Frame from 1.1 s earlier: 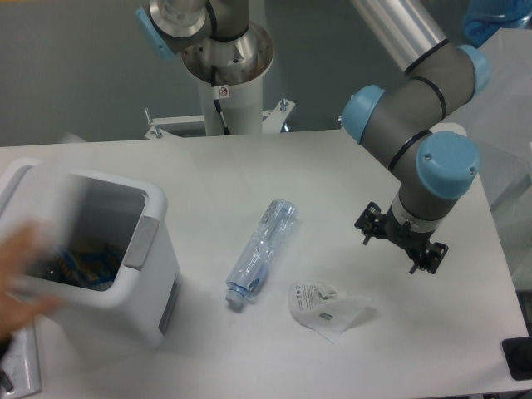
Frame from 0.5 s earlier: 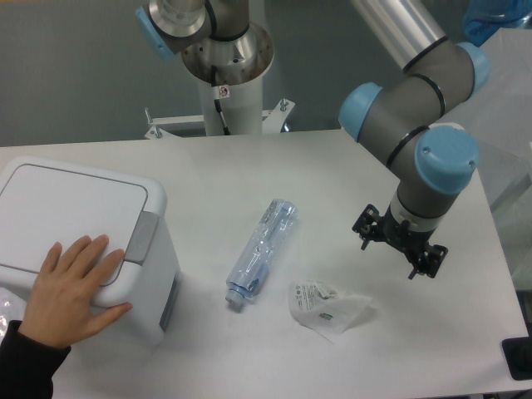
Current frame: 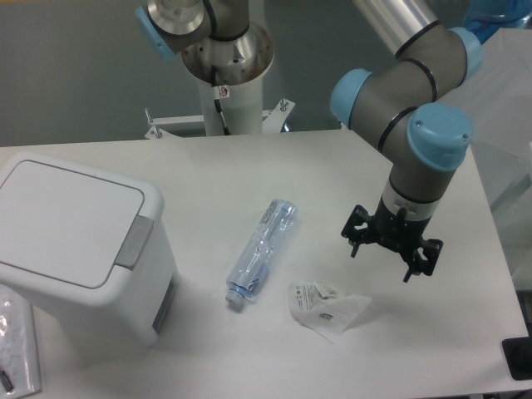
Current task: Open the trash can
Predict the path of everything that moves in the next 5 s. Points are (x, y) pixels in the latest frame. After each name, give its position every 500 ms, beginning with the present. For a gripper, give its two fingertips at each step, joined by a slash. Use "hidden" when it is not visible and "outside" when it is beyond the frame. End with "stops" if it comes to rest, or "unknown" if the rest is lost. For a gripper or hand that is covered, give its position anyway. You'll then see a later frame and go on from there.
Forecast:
white trash can lid: (66, 223) (66, 223) (66, 223) (66, 223) (66, 223) (66, 223) (66, 223) (19, 176) (12, 184) stops
gripper: (403, 277)/(355, 254) (406, 282)/(357, 261) (408, 297)/(351, 285) (359, 299)/(300, 285) (252, 280)/(190, 255) (192, 266)/(132, 237) (193, 273)/(135, 245) (195, 276)/(138, 250) (211, 274)/(148, 247) (336, 275)/(273, 255) (448, 252)/(393, 238)

